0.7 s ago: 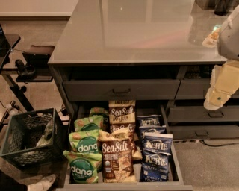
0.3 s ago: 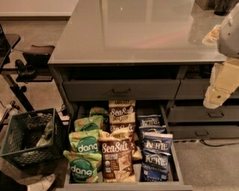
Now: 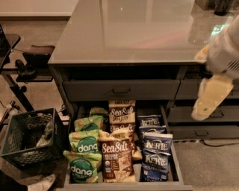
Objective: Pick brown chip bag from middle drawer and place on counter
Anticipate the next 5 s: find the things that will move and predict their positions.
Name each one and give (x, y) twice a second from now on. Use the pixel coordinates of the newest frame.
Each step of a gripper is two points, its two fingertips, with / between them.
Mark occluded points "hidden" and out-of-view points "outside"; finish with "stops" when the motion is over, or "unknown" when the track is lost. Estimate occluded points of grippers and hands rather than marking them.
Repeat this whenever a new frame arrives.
robot gripper: (195, 118)/(196, 59) (177, 139)/(180, 88) (165, 149)/(170, 103) (157, 155)/(163, 111) (149, 161)/(157, 121) (145, 171)/(152, 132) (137, 173)/(147, 135) (129, 171)/(141, 134) (125, 169)/(137, 132) (122, 169)/(136, 133) (119, 168)/(131, 134)

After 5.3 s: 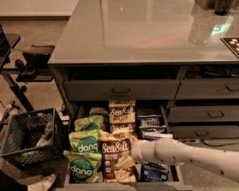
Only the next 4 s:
brown Sea Salt chip bag: (117, 156) (117, 156) (117, 157) (117, 157) (118, 157) (117, 152) (117, 147) (123, 141) (140, 134)
blue Kettle chip bag: (155, 166) (155, 166) (155, 166) (155, 166) (155, 166) (155, 166) (155, 166) (157, 166) (164, 167)
robot gripper: (116, 166)/(127, 136) (114, 169)/(126, 137) (112, 170)/(124, 139) (111, 171)/(122, 140) (110, 171)/(120, 141) (112, 162)/(120, 138) (113, 153)/(121, 136) (120, 145)/(127, 133) (139, 139)/(146, 127)

